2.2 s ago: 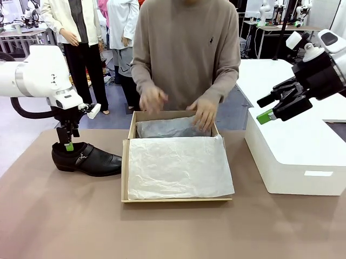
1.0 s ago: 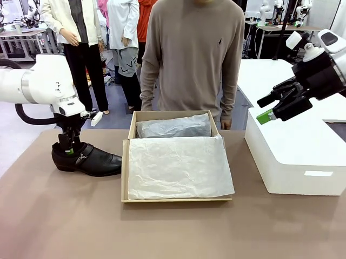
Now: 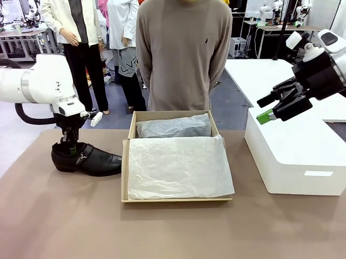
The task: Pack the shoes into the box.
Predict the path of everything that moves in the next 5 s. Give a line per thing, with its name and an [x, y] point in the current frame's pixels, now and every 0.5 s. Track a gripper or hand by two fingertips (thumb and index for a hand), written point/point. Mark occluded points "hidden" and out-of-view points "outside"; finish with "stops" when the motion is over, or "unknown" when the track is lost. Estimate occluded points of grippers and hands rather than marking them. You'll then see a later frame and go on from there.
black leather shoe: [85, 160] [83, 153] [74, 130] [71, 123] [71, 120] [77, 117] [89, 111] [97, 109] [102, 109] [124, 101] [144, 99]
robot's left gripper: [75, 154]/[75, 154] [73, 151]/[73, 151] [58, 128]/[58, 127] [53, 120]/[52, 120] [54, 122]/[53, 122] [61, 114]/[60, 114] [80, 111]/[78, 111] [87, 109]/[86, 109] [89, 110]/[88, 110] [117, 103]/[116, 103] [143, 101]/[143, 102]

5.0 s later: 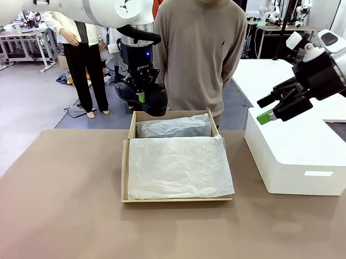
black leather shoe: [144, 99] [146, 99] [148, 100] [169, 105] [172, 107] [174, 108] [175, 114] [176, 119] [177, 120] [176, 123] [176, 126]
robot's left gripper: [143, 101]/[143, 102] [144, 102]/[144, 103] [154, 104]/[153, 104] [179, 110]/[179, 110] [186, 113]/[186, 114] [187, 114]/[187, 114] [189, 119]/[189, 120] [195, 126]/[194, 126] [193, 125]/[193, 125] [193, 127]/[193, 128] [194, 130]/[194, 130]

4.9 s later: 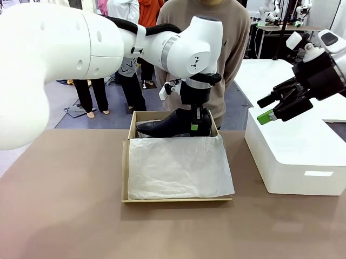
black leather shoe: [176, 125] [177, 127] [177, 138] [177, 142] [177, 142] [177, 142] [177, 142] [177, 142] [177, 142] [177, 142] [176, 138]
white tissue paper: [179, 168] [179, 168] [178, 160] stops
robot's left gripper: [194, 129]/[194, 130] [195, 132]/[195, 132] [195, 129]/[195, 134] [192, 111]/[193, 123] [193, 108]/[194, 122] [193, 108]/[194, 122] [196, 106]/[195, 120] [187, 90]/[170, 101] [164, 95]/[137, 98] [165, 94]/[138, 98] [159, 98]/[132, 97]

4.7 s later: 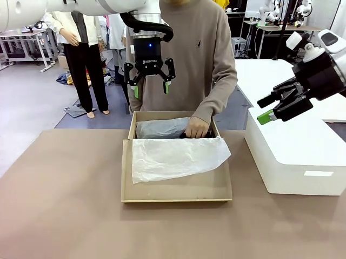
white tissue paper: [177, 158] [178, 159] [178, 159] [178, 158] [178, 158] [178, 158] [176, 129] [172, 121] [174, 128] stops
hand on the left: outside outside outside outside [163, 104]/[163, 107] [176, 97]/[181, 97] [172, 99]/[176, 99] [157, 80]/[160, 89] [153, 113]/[152, 120] [163, 116]/[157, 120] [163, 93]/[159, 102]
hand on the right: [185, 132]/[188, 138] [182, 127]/[185, 135] [182, 132]/[188, 139] [183, 138]/[191, 142] [192, 141]/[198, 152] [199, 163]/[205, 176] [188, 113]/[189, 117] [186, 102]/[185, 105] [190, 114]/[189, 120] [179, 103]/[187, 120] [184, 95]/[189, 117]
robot's left gripper: [165, 94]/[138, 98] [144, 98]/[119, 92] [115, 91]/[104, 84] [103, 94]/[105, 87] [104, 95]/[103, 88] [103, 94]/[104, 88] [97, 89]/[99, 87] [96, 93]/[96, 93] [95, 94]/[95, 94] [94, 96]/[94, 96] [89, 108]/[89, 108]

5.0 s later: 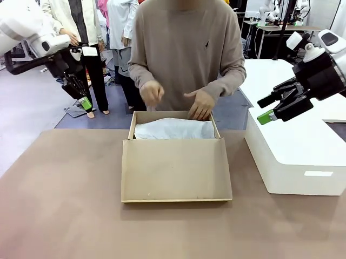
hand on the left: [163, 93]/[159, 102] [164, 88]/[161, 96] [156, 110]/[151, 114] outside outside outside outside outside outside outside outside
hand on the right: [184, 95]/[189, 117] [223, 87]/[228, 95] [221, 125]/[223, 129] [219, 128]/[222, 131] outside outside outside outside outside outside outside
robot's left gripper: [89, 108]/[89, 108] [93, 123]/[93, 123] [94, 126]/[94, 126] [94, 125]/[94, 125] [97, 138]/[97, 138] [101, 148]/[101, 148] [106, 155]/[106, 155] [109, 159]/[109, 159] [112, 163]/[112, 163] [114, 166]/[114, 166] [119, 167]/[119, 167]

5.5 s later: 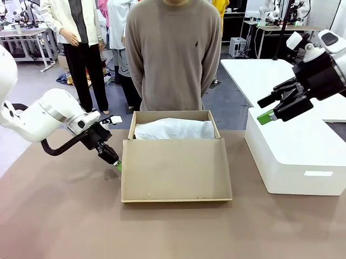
cardboard shoebox lid: [176, 170] [176, 170] [177, 170] [178, 167] [180, 157] [181, 134] [176, 107] [175, 116] [175, 125] stops
robot's left gripper: [123, 170]/[123, 170] [129, 172]/[129, 172] [130, 173]/[130, 173] [130, 171]/[130, 171] [133, 160]/[133, 160] [135, 145]/[135, 145] [135, 133]/[135, 133] [131, 123]/[131, 123] stops

